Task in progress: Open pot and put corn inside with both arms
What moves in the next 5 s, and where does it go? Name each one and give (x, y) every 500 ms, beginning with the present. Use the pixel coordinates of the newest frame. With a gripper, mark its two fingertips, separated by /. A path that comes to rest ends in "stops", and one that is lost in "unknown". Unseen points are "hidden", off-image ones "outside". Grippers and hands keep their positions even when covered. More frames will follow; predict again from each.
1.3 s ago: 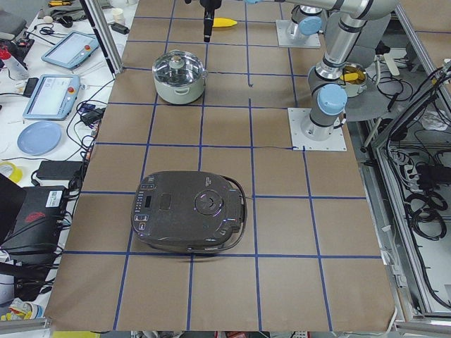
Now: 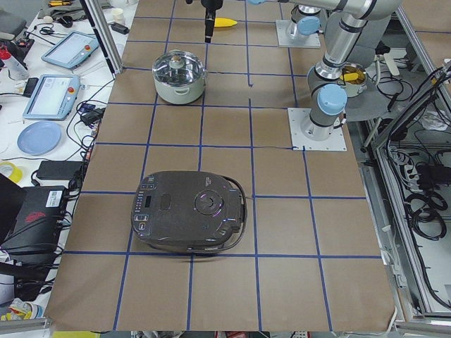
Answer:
glass pot lid: (178, 67) (178, 67) (178, 67) (178, 67) (178, 67) (178, 67) (178, 67) (178, 67) (178, 68) (170, 77) (166, 92)
yellow corn cob: (222, 23) (222, 23) hidden hidden hidden hidden hidden hidden hidden hidden (212, 15)
robot's left gripper: (207, 45)/(208, 30) (207, 48)/(207, 34) (206, 48)/(206, 33) (194, 52)/(194, 36) (182, 70)/(181, 55) (177, 77)/(178, 62) (175, 73)/(176, 59) (174, 70)/(174, 57) (173, 67)/(174, 60) (166, 63)/(168, 56) (159, 94)/(163, 87)
robot's right gripper: outside (212, 2)/outside (213, 9)/(214, 1) (218, 21)/(217, 13) (220, 30)/(218, 22) (219, 35)/(217, 28) (219, 36)/(218, 30) (220, 35)/(218, 29) (221, 35)/(219, 30) (220, 31)/(219, 28) (211, 22)/(211, 19)

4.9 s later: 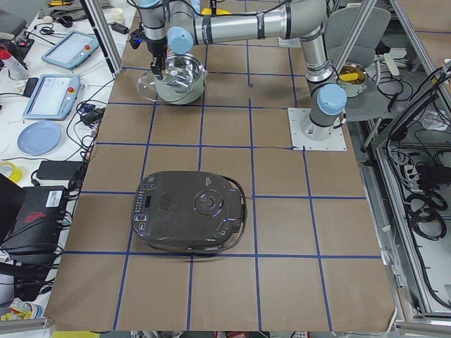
glass pot lid: (163, 84) (173, 110) (183, 136) (186, 144) stops
yellow corn cob: (216, 13) (202, 20) (189, 26) (182, 42) (179, 59) (180, 68) (178, 77) stops
robot's left gripper: (160, 83)/(163, 76) (164, 123)/(169, 115) (179, 140)/(183, 132) (182, 143)/(186, 133) (176, 135)/(185, 120) (185, 105)/(194, 89) (204, 75)/(211, 58) (213, 54)/(214, 39) (211, 47)/(211, 33) (204, 48)/(206, 34) (202, 50)/(204, 36)
robot's right gripper: (215, 25)/(215, 22) (201, 18)/(201, 15) (186, 28)/(187, 25) (178, 52)/(180, 49) (177, 70)/(177, 67) (178, 77)/(179, 73) (176, 74)/(178, 65) (180, 43)/(180, 34) (194, 8)/outside outside outside

